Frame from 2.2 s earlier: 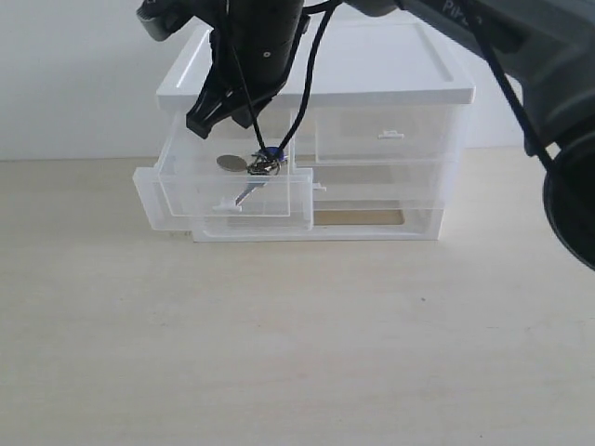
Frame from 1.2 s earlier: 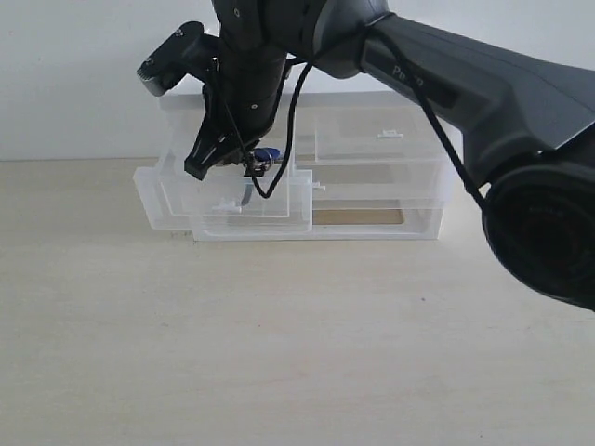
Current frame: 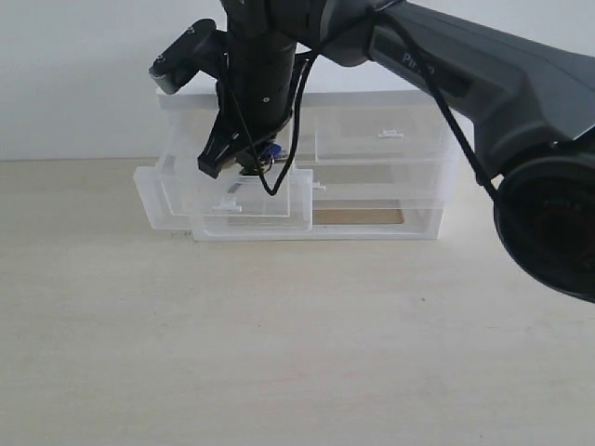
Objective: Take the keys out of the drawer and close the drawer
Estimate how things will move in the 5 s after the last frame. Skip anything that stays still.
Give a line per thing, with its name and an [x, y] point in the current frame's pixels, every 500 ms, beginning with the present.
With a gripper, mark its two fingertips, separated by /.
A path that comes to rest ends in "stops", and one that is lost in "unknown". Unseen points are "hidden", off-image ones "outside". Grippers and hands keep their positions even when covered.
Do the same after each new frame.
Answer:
bunch of keys with blue fob: [255, 166] [252, 149] [249, 132] [247, 106] [251, 58] hidden [393, 103] [393, 242] [333, 271] [308, 269] [316, 279]
robot's right gripper: [244, 164]/[257, 148] [246, 149]/[248, 146] [241, 121]/[243, 119] [223, 60]/[225, 58] outside outside outside [417, 197]/[420, 196] [334, 250]/[336, 251] [309, 239]/[319, 242] [304, 249]/[335, 252]

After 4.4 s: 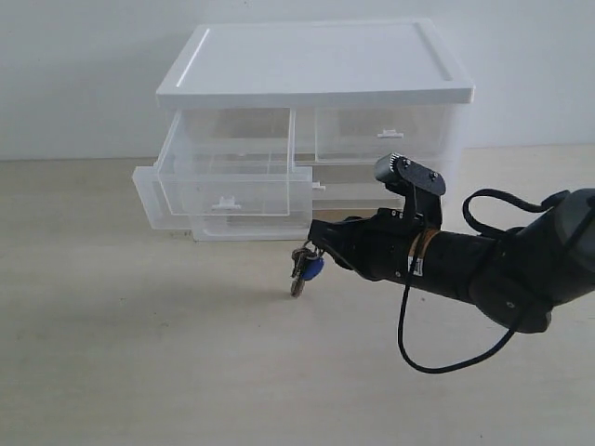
bunch of keys with blue fob: [307, 268] [314, 277] [322, 286] [328, 294] stops
small clear plastic drawer: [227, 173] [227, 173] [227, 173] [228, 172] [230, 168] [225, 167] [194, 166] [196, 164] [244, 162] [238, 166] [238, 166]
white plastic drawer cabinet: [315, 130] [315, 130] [315, 130] [315, 130] [314, 130] [310, 130] [293, 137] [295, 137] [319, 127] stops
robot's right gripper: [313, 241]/[317, 242] [294, 250]/[331, 256] [355, 227]/[356, 227] [256, 227]/[257, 227] [246, 188]/[247, 188] [231, 174]/[231, 174] [188, 170]/[188, 170] [202, 176]/[202, 176] [303, 162]/[303, 162] [450, 105]/[451, 105] [447, 133]/[447, 133]

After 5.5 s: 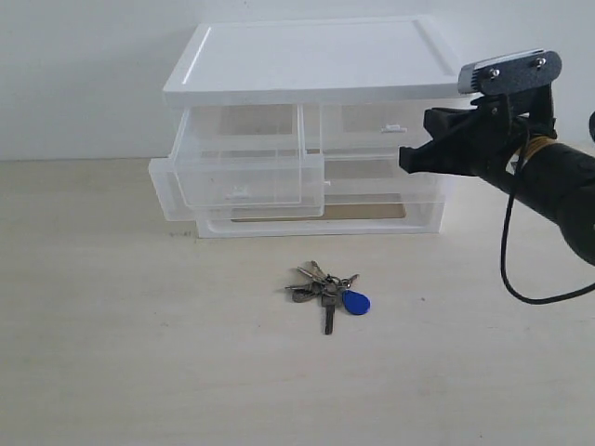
small clear plastic drawer: [238, 166] [239, 166] [239, 166] [239, 166] [233, 160] [238, 145] [249, 131] stops
robot's left gripper: outside outside outside [66, 161]/[69, 161] [212, 198]/[215, 199] [234, 147]/[236, 148] [254, 121]/[257, 122] [209, 133]/[211, 134] outside outside outside
robot's right gripper: [423, 120]/[423, 120] [411, 127]/[411, 127] [406, 127]/[406, 127] [404, 127]/[404, 127] [404, 128]/[404, 128] [404, 128]/[404, 128] [405, 128]/[405, 128] [403, 130]/[404, 130] [502, 4]/[503, 4] outside outside

